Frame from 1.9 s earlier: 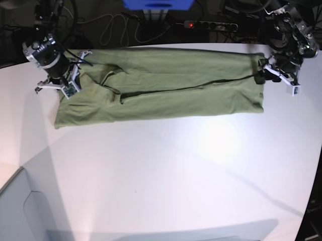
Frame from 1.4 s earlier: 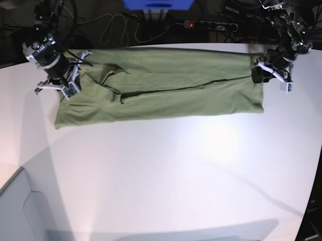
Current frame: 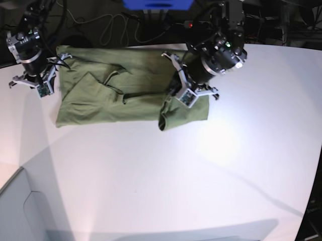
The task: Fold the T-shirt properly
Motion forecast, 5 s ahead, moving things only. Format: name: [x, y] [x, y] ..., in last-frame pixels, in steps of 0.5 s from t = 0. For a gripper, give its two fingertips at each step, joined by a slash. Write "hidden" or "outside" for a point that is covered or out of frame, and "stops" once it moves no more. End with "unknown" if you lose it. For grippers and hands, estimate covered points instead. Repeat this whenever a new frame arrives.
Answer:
robot's left gripper: [173, 97]/[171, 96] [155, 96]/[154, 94] [150, 93]/[149, 92] [150, 95]/[149, 94] [164, 109]/[152, 99] [146, 82]/[137, 71] [197, 109]/[185, 101] [242, 102]/[229, 98] [253, 96]/[240, 94] [252, 94]/[239, 91] [251, 93]/[238, 90]
robot's right gripper: [46, 97]/[45, 97] [46, 95]/[45, 95] [46, 94]/[45, 95] [46, 95]/[45, 95] [46, 95]/[45, 95] [46, 96]/[46, 96] [52, 94]/[27, 98] [74, 97]/[51, 98] [74, 89]/[53, 88] [70, 90]/[67, 90] [74, 91]/[73, 91]

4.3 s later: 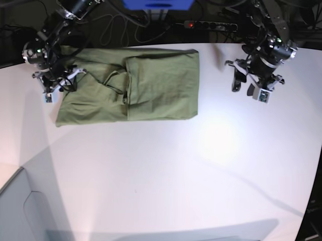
olive green T-shirt: [128, 85] [131, 86] [137, 86] [148, 86] [160, 85] stops
robot's left gripper: [252, 96]/[240, 93] [251, 93]/[238, 90] [244, 89]/[232, 86] [217, 92]/[206, 89] [218, 94]/[206, 90] [218, 94]/[207, 90] [247, 97]/[235, 95] [263, 97]/[251, 97] [265, 97]/[253, 96] [270, 95]/[258, 94] [270, 95]/[258, 94]
robot's right gripper: [71, 90]/[63, 89] [75, 92]/[75, 92] [78, 101]/[78, 101] [128, 108]/[127, 109] [181, 99]/[180, 99] [191, 92]/[178, 112] [139, 103]/[118, 120] [146, 82]/[126, 99] [187, 63]/[173, 85] [162, 85]/[145, 104] [156, 89]/[138, 107]

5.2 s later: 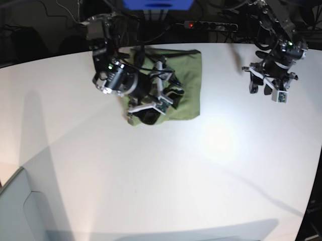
robot's left gripper: [269, 95]/[257, 94] [269, 92]/[257, 92] [270, 96]/[257, 95] [270, 97]/[258, 97] [270, 97]/[258, 97] [270, 96]/[257, 95] [270, 97]/[258, 96] [270, 97]/[258, 97] [286, 101]/[273, 101] [280, 101]/[267, 101] [298, 101]/[285, 103]
robot's right gripper: [178, 95]/[161, 114] [190, 110]/[173, 131] [146, 92]/[127, 108] [164, 70]/[147, 88] [165, 78]/[148, 97] [163, 89]/[146, 106] [162, 91]/[162, 92] [186, 68]/[184, 72] [171, 77]/[158, 97] [175, 55]/[166, 75] [180, 50]/[174, 73]

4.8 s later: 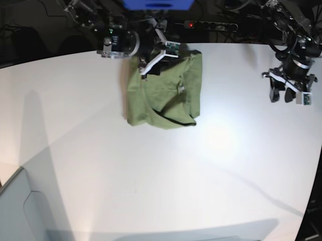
olive green T-shirt: [164, 87] [164, 87] [164, 87] [164, 87] [164, 87] [164, 87] [164, 87] [166, 85] [174, 85] [185, 84] [197, 83]
robot's left gripper: [291, 101]/[279, 102] [268, 99]/[251, 100] [198, 100]/[181, 98] [196, 101]/[178, 97] [193, 101]/[176, 98] [184, 101]/[168, 97] [177, 97]/[177, 97] [203, 103]/[202, 103] [212, 96]/[212, 96] [224, 95]/[223, 95] [240, 92]/[240, 92]
robot's right gripper: [178, 46]/[172, 68] [163, 68]/[153, 90] [128, 88]/[112, 105] [127, 88]/[112, 105] [127, 87]/[111, 104] [127, 87]/[111, 104] [120, 89]/[104, 105] [121, 89]/[105, 105] stops

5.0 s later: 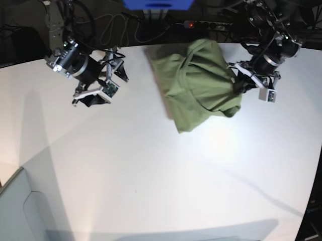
olive green T-shirt: [197, 83] [199, 82] [201, 81] [202, 81] [202, 81] [195, 90] [164, 105] [131, 102] [120, 97] stops
robot's left gripper: [240, 92]/[240, 92] [236, 77]/[236, 77] [255, 74]/[245, 75] [251, 71]/[238, 73] [238, 68]/[225, 72] [221, 77]/[220, 77] [181, 115]/[180, 114] [129, 122]/[129, 110] [123, 152]/[122, 136] [219, 161]/[207, 150] [269, 111]/[255, 106]
robot's right gripper: [123, 89]/[107, 106] [125, 95]/[108, 112] [127, 99]/[110, 116] [127, 102]/[110, 118] [127, 102]/[110, 118] [121, 104]/[103, 120] [64, 114]/[44, 122] [40, 106]/[20, 111] [44, 104]/[32, 107] [66, 100]/[65, 100] [79, 82]/[78, 82]

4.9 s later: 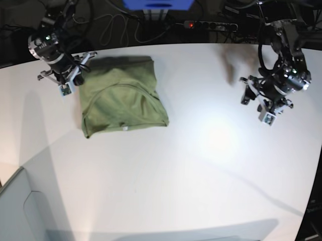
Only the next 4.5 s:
robot's left gripper: [263, 113]/[249, 108] [278, 107]/[263, 103] [289, 88]/[275, 86] [296, 76]/[282, 75] [296, 52]/[283, 54] [296, 35]/[283, 38] [292, 20]/[292, 20] [253, 13]/[253, 13] [211, 3]/[211, 3] [202, 3]/[202, 3]
robot's right gripper: [76, 86]/[76, 86] [73, 99]/[72, 99] [134, 82]/[134, 82] [136, 92]/[136, 93] [158, 106]/[158, 106] [141, 121]/[140, 121] [85, 94]/[84, 94] [74, 28]/[73, 29] [85, 10]/[85, 10] [90, 5]/[90, 6]

